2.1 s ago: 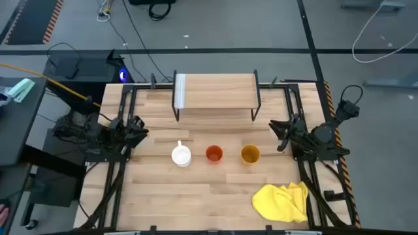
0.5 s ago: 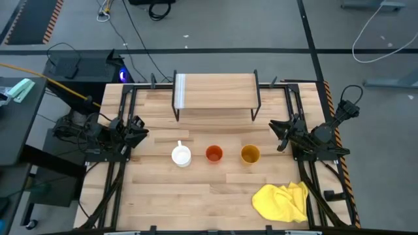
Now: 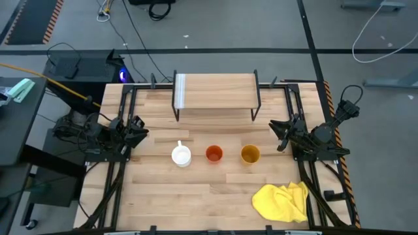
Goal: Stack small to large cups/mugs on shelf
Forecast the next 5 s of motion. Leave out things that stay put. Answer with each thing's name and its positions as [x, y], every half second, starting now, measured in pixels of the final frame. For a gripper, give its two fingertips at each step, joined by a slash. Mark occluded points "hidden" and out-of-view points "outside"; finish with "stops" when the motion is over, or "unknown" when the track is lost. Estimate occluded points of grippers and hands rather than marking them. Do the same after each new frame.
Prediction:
robot's left gripper: [148, 131]/[146, 134] [148, 131]/[146, 134] [148, 131]/[146, 134] [146, 130]/[144, 133] [141, 120]/[140, 122] [151, 116]/[151, 118] [155, 121]/[157, 123] [154, 129]/[156, 130] stops
robot's right gripper: [269, 123]/[270, 120] [269, 123]/[270, 120] [269, 123]/[270, 120] [269, 123]/[270, 122] [269, 123]/[269, 122] [279, 112]/[279, 111] [277, 118]/[278, 116] [279, 135]/[280, 134] [282, 144]/[284, 142] [263, 144]/[265, 143] [256, 148]/[258, 146]

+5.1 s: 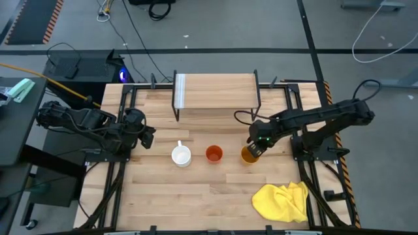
yellow plastic cup: [250, 155] [250, 155] [251, 155] [251, 155] [252, 150] [254, 120] [245, 92] [244, 81] [245, 81] [246, 84] [251, 89]
robot's right gripper: [255, 149]/[258, 147] [254, 149]/[257, 147] [254, 152]/[256, 150] [255, 152]/[255, 152] [255, 146]/[256, 146] [257, 114]/[257, 114] [252, 83]/[252, 83] [252, 76]/[252, 76] [252, 76]/[252, 76] [251, 76]/[251, 76] [258, 84]/[258, 84]

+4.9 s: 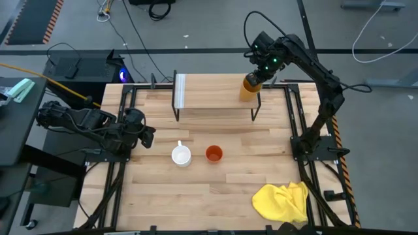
robot's left gripper: [154, 129]/[156, 130] [154, 129]/[156, 130] [154, 129]/[156, 130] [154, 129]/[156, 130] [154, 129]/[156, 130] [154, 129]/[156, 130] [154, 129]/[156, 130] [158, 137]/[159, 138] [161, 140]/[162, 141] [160, 141]/[161, 142] [154, 143]/[156, 143]
robot's right gripper: [256, 82]/[256, 82] [259, 85]/[260, 84] [259, 85]/[260, 84] [257, 81]/[260, 80] [268, 75]/[271, 74] [281, 89]/[283, 88] [285, 131]/[288, 130] [260, 151]/[263, 150] [237, 146]/[238, 144] [226, 149]/[228, 146] [218, 146]/[221, 143]

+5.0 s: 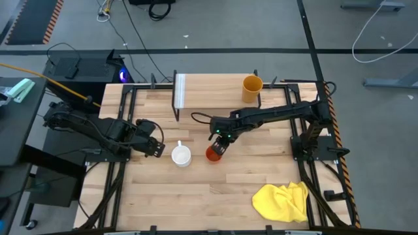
small orange cup: [214, 155] [214, 155] [214, 155] [214, 155] [215, 155] [216, 155] [218, 151] [222, 116] [225, 87] stops
robot's right gripper: [218, 146]/[221, 143] [218, 148]/[221, 144] [217, 149]/[220, 146] [217, 150]/[220, 147] [218, 152]/[220, 149] [219, 152]/[220, 152] [220, 146]/[220, 146] [227, 106]/[227, 106] [232, 82]/[232, 82] [228, 87]/[228, 87] [229, 77]/[229, 77]

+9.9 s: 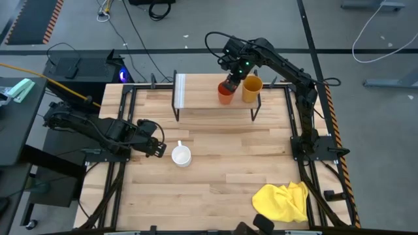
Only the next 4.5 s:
robot's left gripper: [157, 143]/[158, 144] [157, 143]/[158, 144] [157, 143]/[158, 144] [157, 143]/[158, 144] [159, 147]/[160, 148] [163, 154]/[164, 155] [172, 148]/[173, 149] [174, 148]/[175, 148] [174, 147]/[175, 148] [172, 150]/[175, 151]
robot's right gripper: [229, 85]/[230, 82] [237, 72]/[239, 69] [262, 80]/[264, 77] [277, 121]/[280, 118] [262, 148]/[264, 146] [258, 155]/[260, 153] [256, 156]/[257, 154] stops

